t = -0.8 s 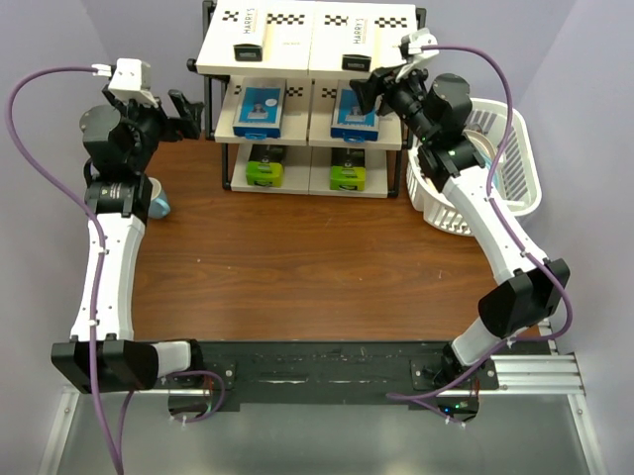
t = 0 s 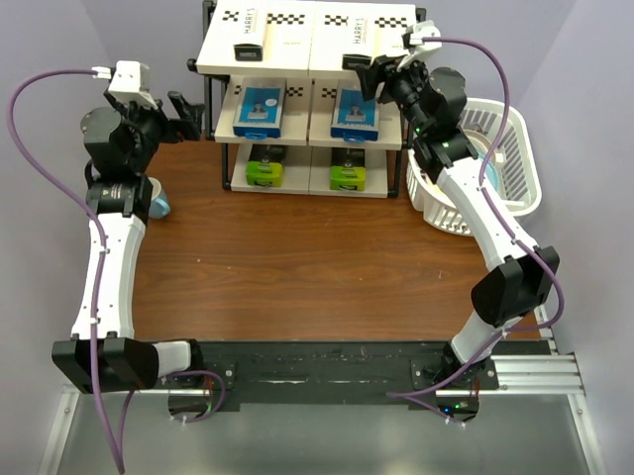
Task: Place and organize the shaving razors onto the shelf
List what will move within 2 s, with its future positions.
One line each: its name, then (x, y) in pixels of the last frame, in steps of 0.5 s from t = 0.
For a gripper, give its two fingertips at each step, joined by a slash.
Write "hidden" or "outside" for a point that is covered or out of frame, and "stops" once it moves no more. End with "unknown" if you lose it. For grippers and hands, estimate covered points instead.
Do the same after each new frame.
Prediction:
robot's left gripper: (161, 101)/(200, 104) (162, 103)/(201, 105) (163, 106)/(201, 107) (184, 133)/(218, 139) (180, 169)/(214, 172)
robot's right gripper: (358, 66)/(384, 58) (358, 61)/(386, 53) (361, 66)/(400, 53) (363, 166)/(394, 148) (392, 214)/(427, 201)

